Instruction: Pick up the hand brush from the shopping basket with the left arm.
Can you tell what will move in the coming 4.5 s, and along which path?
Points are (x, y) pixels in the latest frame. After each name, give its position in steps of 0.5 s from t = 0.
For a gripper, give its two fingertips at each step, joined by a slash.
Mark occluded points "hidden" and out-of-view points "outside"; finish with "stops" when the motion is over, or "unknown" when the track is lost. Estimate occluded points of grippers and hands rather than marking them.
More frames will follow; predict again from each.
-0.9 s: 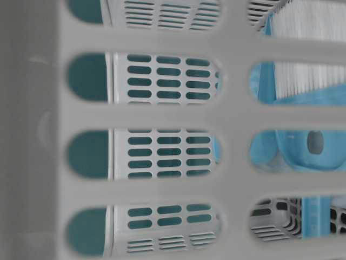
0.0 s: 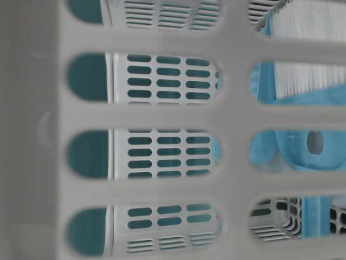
blue hand brush with white bristles: (314, 111) (314, 111) (314, 111) (314, 111) (314, 111) (314, 111) (309, 108) (290, 90) (78, 116) hidden
black robot gripper: outside outside (281, 244)/(251, 222) (318, 238)/(295, 220) (344, 234)/(331, 215) (345, 229)/(338, 213) (344, 223)/(340, 212) (342, 218)/(336, 206) (145, 234)/(146, 219) outside

